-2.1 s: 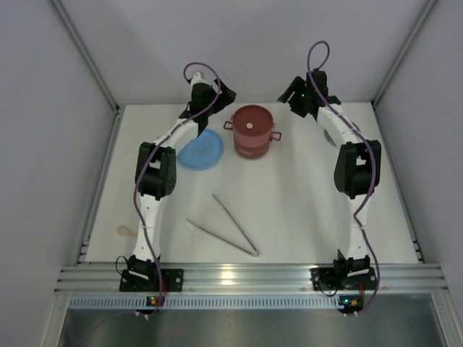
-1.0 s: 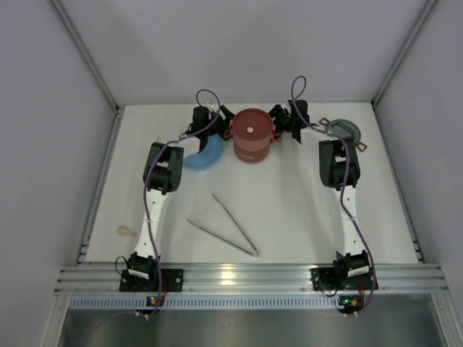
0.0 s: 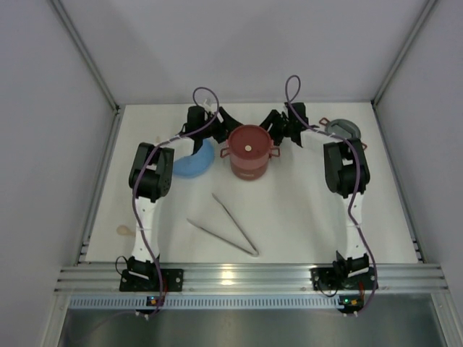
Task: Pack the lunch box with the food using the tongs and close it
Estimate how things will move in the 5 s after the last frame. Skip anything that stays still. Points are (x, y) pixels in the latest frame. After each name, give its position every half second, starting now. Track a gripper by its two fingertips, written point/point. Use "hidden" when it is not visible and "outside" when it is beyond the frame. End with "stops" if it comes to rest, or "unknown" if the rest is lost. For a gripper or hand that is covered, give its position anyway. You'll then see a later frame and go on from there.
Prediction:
robot's left gripper: (235, 134)/(243, 126) (221, 112)/(235, 105) (221, 119)/(241, 117) (204, 140)/(226, 138) (209, 146)/(231, 145) (211, 147)/(232, 146) (215, 142)/(236, 141) (219, 135)/(240, 135) stops
robot's right gripper: (253, 132)/(261, 139) (278, 108)/(288, 116) (284, 118)/(295, 124) (277, 131)/(289, 136) (275, 132)/(287, 137) (275, 142)/(287, 147) (271, 151)/(283, 155) (271, 155)/(283, 158) (276, 158)/(286, 161) (288, 164)/(288, 164) (272, 169)/(272, 169)

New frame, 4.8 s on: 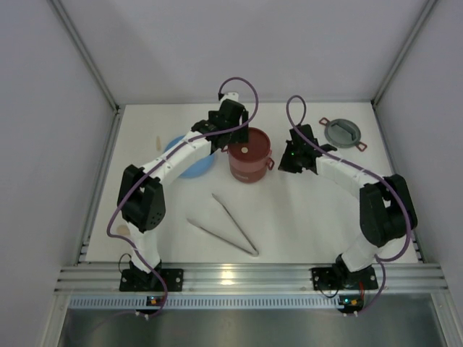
robot's right gripper: (279, 168)/(279, 168) (268, 169)/(268, 169) (268, 167)/(268, 167) (277, 133)/(279, 134) (261, 148)/(269, 151) (255, 157)/(263, 160) (254, 156)/(262, 159) (258, 147)/(266, 150) (261, 136)/(269, 139) (266, 124)/(275, 127) (255, 129)/(256, 129)

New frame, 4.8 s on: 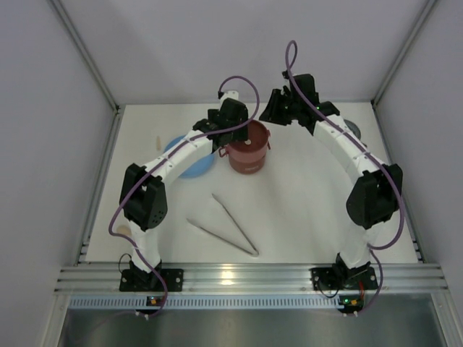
robot's left gripper: (219, 134)/(241, 134) (218, 134)/(239, 134) (208, 132)/(230, 132) (197, 154)/(202, 153) (205, 160)/(207, 159) (219, 149)/(221, 149) (222, 156)/(225, 156) (216, 152)/(222, 150) (202, 143)/(214, 140) (192, 143)/(208, 139) (165, 147)/(179, 139)
robot's right gripper: (260, 119)/(265, 120) (254, 129)/(254, 129) (251, 130)/(251, 130) (250, 130)/(250, 130) (250, 130)/(250, 130) (251, 130)/(251, 130) (251, 129)/(251, 129) (251, 129)/(251, 129) (251, 129)/(251, 129) (255, 131)/(255, 131) (255, 120)/(264, 120)

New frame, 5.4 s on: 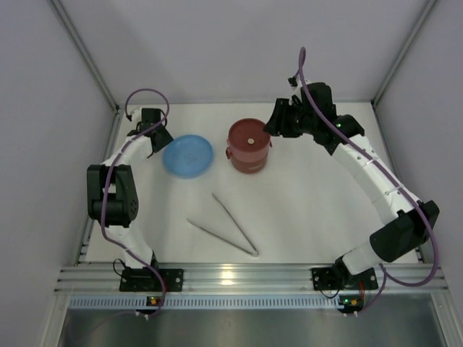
small beige utensil handle: hidden hidden (158, 143) (158, 143) (158, 143) (158, 143) (158, 140) (157, 135) (172, 141) (190, 140) (208, 136)
robot's left gripper: (152, 151)/(166, 142) (147, 139)/(160, 130) (151, 146)/(164, 139) (155, 145)/(161, 142) (154, 147)/(159, 144) (154, 147)/(158, 145) (155, 148)/(157, 146) (153, 135)/(156, 134) (168, 142)/(170, 141) (186, 137)/(189, 136) (213, 125)/(216, 124)
robot's right gripper: (264, 129)/(274, 129) (265, 139)/(274, 139) (265, 139)/(274, 139) (264, 142)/(272, 142) (263, 148)/(270, 148) (262, 150)/(268, 150) (261, 152)/(266, 152) (261, 152)/(266, 152) (261, 152)/(266, 152) (262, 151)/(267, 151) (266, 147)/(271, 147)

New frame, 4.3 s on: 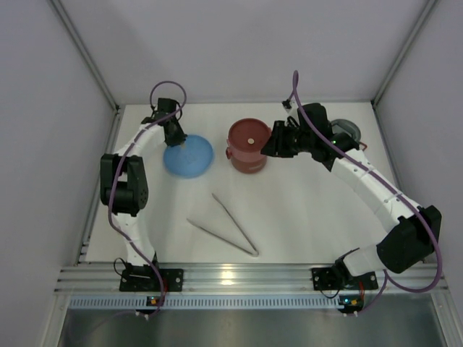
small beige utensil handle: (182, 142) (201, 138) (219, 133) (238, 128) (241, 131) (243, 134) (245, 135) (245, 135) (245, 135) (245, 135) hidden
robot's left gripper: (179, 143)/(182, 142) (201, 130)/(204, 129) (223, 122)/(226, 122) (235, 125)/(238, 124) (238, 128)/(242, 128) (240, 131)/(246, 131) (230, 133)/(238, 133) (177, 150)/(186, 145) (151, 204)/(163, 187) (134, 233)/(142, 214) (133, 236)/(140, 216)
robot's right gripper: (262, 151)/(266, 151) (265, 148)/(270, 148) (267, 147)/(272, 147) (268, 146)/(273, 146) (268, 146)/(273, 146) (268, 146)/(273, 146) (268, 146)/(273, 146) (259, 145)/(264, 144) (249, 154)/(254, 153) (239, 161)/(244, 160) (223, 169)/(228, 167)

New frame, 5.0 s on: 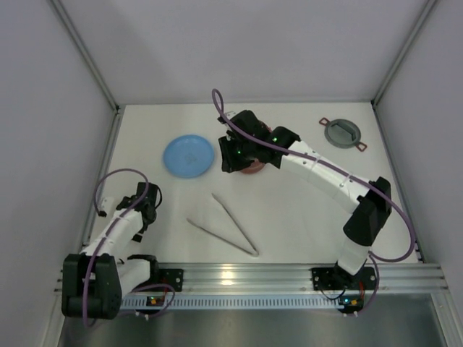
robot's left gripper: (132, 236)/(140, 216) (129, 237)/(137, 217) (130, 230)/(134, 219) (132, 224)/(133, 221) (133, 223)/(134, 220) (138, 215)/(140, 213) (152, 194)/(154, 192) (178, 158)/(180, 156) (220, 132)/(222, 131) (252, 129)/(254, 129) (255, 137)/(258, 136)
robot's right gripper: (223, 169)/(228, 167) (221, 170)/(225, 168) (222, 170)/(227, 168) (222, 170)/(227, 168) (223, 169)/(227, 167) (224, 171)/(228, 169) (231, 172)/(235, 170) (253, 154)/(259, 152) (288, 143)/(294, 143) (295, 144)/(301, 144) (295, 145)/(301, 146)

